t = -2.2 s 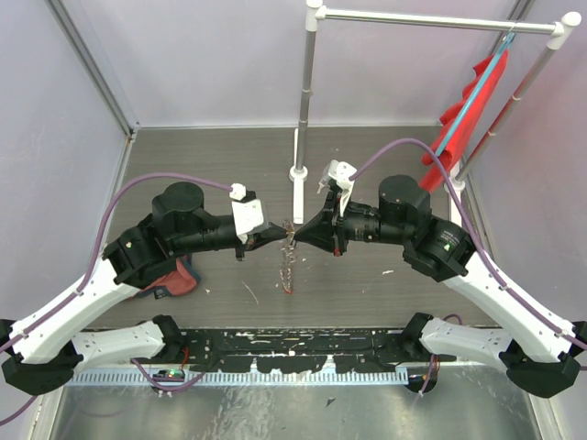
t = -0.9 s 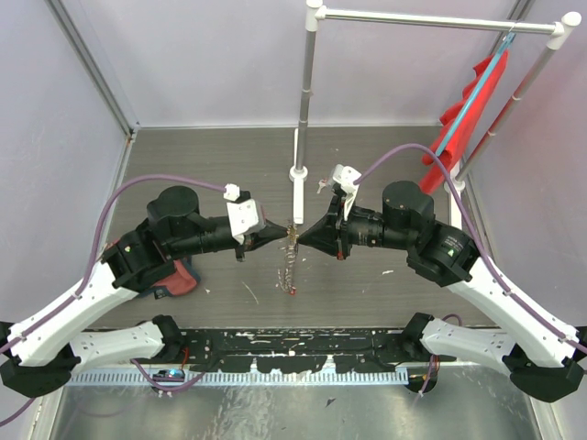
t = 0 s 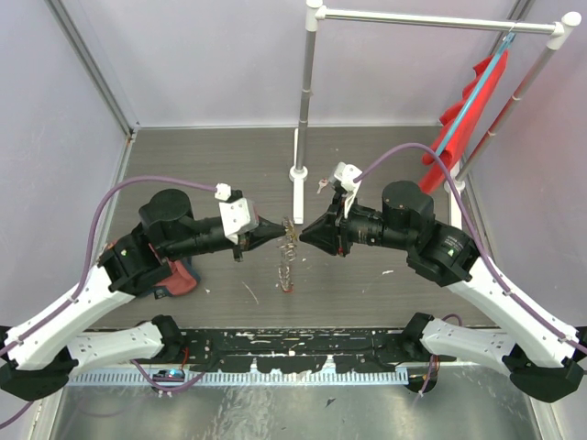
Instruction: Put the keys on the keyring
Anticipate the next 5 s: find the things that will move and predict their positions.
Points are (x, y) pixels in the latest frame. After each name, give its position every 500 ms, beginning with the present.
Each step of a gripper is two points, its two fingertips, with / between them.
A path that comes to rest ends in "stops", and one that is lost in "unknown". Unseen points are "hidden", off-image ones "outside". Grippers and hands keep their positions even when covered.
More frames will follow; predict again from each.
large keyring with small clips: (287, 255) (293, 260) (289, 262) (293, 261) (294, 260) (295, 261) (299, 265) (308, 270) (309, 275) (305, 281) (303, 283)
key with black tag: (294, 246) (299, 252) (298, 253) (301, 252) (302, 252) (302, 253) (307, 255) (317, 257) (321, 262) (318, 269) (314, 270)
robot's left gripper: (286, 230)/(286, 230) (290, 235)/(290, 235) (289, 230)/(289, 230) (294, 230)/(294, 230) (294, 231)/(294, 231) (296, 232)/(296, 232) (293, 224)/(295, 244) (283, 222)/(288, 250) (289, 227)/(294, 250) (300, 243)/(301, 253) (304, 251)/(304, 260)
robot's right gripper: (301, 236)/(303, 232) (312, 236)/(315, 226) (304, 240)/(305, 229) (302, 241)/(303, 231) (300, 238)/(301, 233) (299, 236)/(299, 236) (306, 239)/(306, 239) (318, 240)/(318, 240) (318, 250)/(318, 250) (315, 260)/(315, 260) (311, 260)/(311, 260)

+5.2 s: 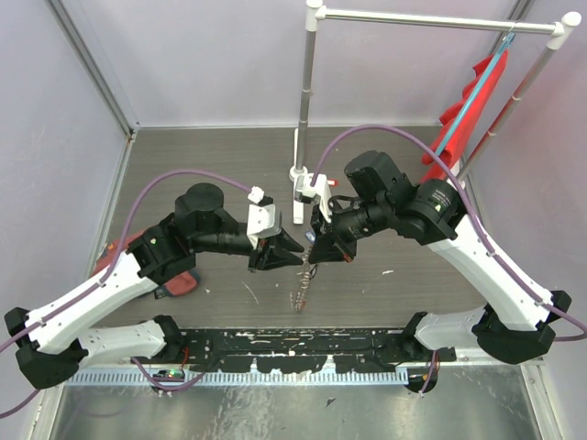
large keyring with small clips: (303, 283) (299, 285) (299, 285) (297, 267) (298, 269) (298, 261) (299, 266) (298, 270) (306, 269) (314, 279) (312, 285)
key with black tag: (313, 270) (312, 270) (311, 269) (306, 264) (304, 259) (305, 256) (306, 258) (306, 258) (315, 259) (324, 266) (324, 270)
robot's left gripper: (304, 252)/(304, 261) (306, 253)/(306, 260) (306, 255)/(306, 255) (299, 249)/(299, 249) (298, 239)/(298, 239) (298, 237)/(298, 237) (302, 239)/(302, 239) (302, 239)/(302, 239) (298, 237)/(299, 246) (303, 240)/(305, 255) (309, 245)/(310, 262)
robot's right gripper: (310, 260)/(310, 260) (308, 259)/(308, 259) (308, 259)/(308, 259) (312, 249)/(315, 239) (310, 238)/(312, 233) (308, 239)/(310, 231) (304, 245)/(305, 239) (303, 243)/(303, 243) (309, 245)/(309, 245) (320, 255)/(320, 255) (320, 259)/(320, 259)

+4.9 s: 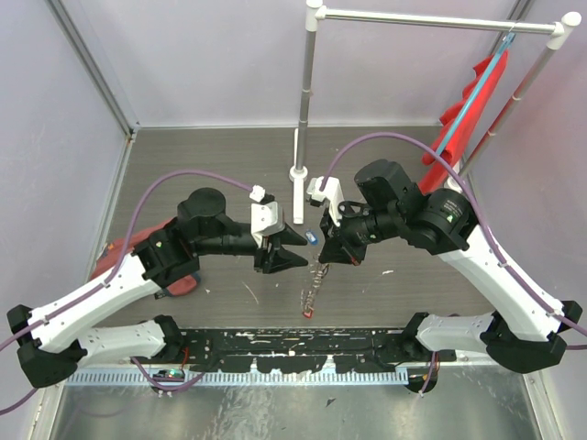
large keyring with small clips: (313, 285) (311, 283) (310, 284) (309, 285) (311, 281) (316, 273) (312, 273) (307, 273) (307, 276) (310, 281) (313, 286)
robot's left gripper: (308, 244)/(309, 261) (312, 247)/(313, 262) (314, 253)/(315, 258) (315, 258)/(315, 258) (308, 250)/(308, 250) (310, 245)/(310, 245) (311, 242)/(311, 242) (311, 244)/(311, 246) (302, 240)/(304, 248) (310, 245)/(312, 259) (317, 248)/(319, 262)
robot's right gripper: (321, 259)/(321, 259) (317, 260)/(317, 260) (316, 262)/(316, 262) (316, 262)/(316, 262) (323, 254)/(325, 244) (319, 248)/(322, 238) (315, 246)/(316, 243) (314, 247)/(314, 247) (323, 251)/(323, 251) (329, 260)/(329, 260) (325, 262)/(325, 262)

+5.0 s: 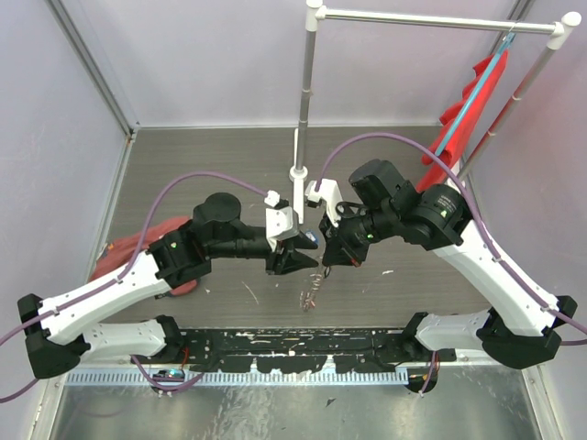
large keyring with small clips: (313, 286) (311, 285) (309, 280) (308, 271) (313, 269) (310, 270) (309, 270) (306, 269) (311, 272) (309, 279) (310, 279)
key with black tag: (327, 271) (325, 271) (322, 268) (316, 259) (318, 259) (316, 259) (316, 258) (315, 259) (319, 261) (319, 268) (318, 269)
robot's left gripper: (318, 248)/(319, 263) (320, 256)/(320, 259) (319, 257)/(319, 257) (310, 250)/(310, 250) (309, 243)/(309, 243) (310, 243)/(310, 243) (310, 243)/(310, 243) (310, 244)/(310, 244) (310, 244)/(310, 244) (312, 253)/(312, 253) (315, 256)/(315, 256)
robot's right gripper: (325, 262)/(325, 262) (323, 262)/(323, 262) (321, 260)/(322, 256) (329, 243)/(335, 234) (315, 247)/(321, 237) (315, 246)/(316, 245) (317, 246)/(317, 246) (317, 248)/(317, 246) (319, 248)/(324, 241) (331, 249)/(335, 236) (322, 258)/(324, 248)

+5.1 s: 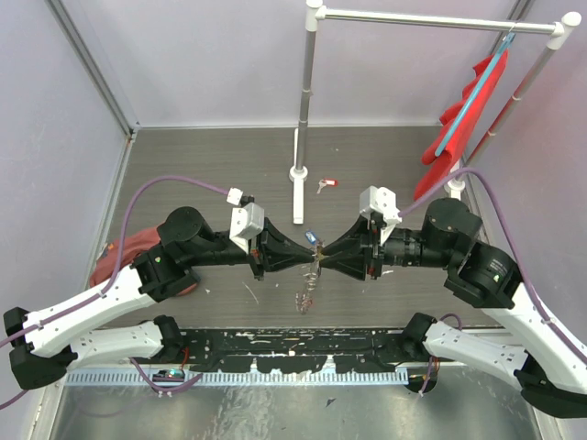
large keyring with small clips: (310, 279) (310, 280) (310, 282) (314, 272) (319, 277) (321, 287) (317, 288) stops
key with black tag: (318, 269) (318, 271) (318, 271) (326, 261) (331, 269) (333, 281) (330, 284) (328, 281) (327, 279) (327, 277) (324, 271)
robot's left gripper: (315, 256)/(315, 256) (315, 254)/(315, 254) (315, 253)/(315, 253) (305, 241)/(307, 256) (288, 236)/(294, 255) (305, 243)/(309, 261) (316, 257)/(318, 268) (320, 261)/(320, 268) (320, 263)/(320, 269) (321, 266)/(321, 266) (317, 262)/(317, 262)
robot's right gripper: (318, 260)/(320, 251) (316, 261)/(316, 257) (314, 258)/(315, 257) (323, 248)/(323, 247) (330, 263)/(330, 262) (331, 272)/(331, 272) (326, 273)/(326, 273) (324, 273)/(325, 272) (324, 272)/(324, 271) (324, 272)/(324, 272) (320, 258)/(327, 250)

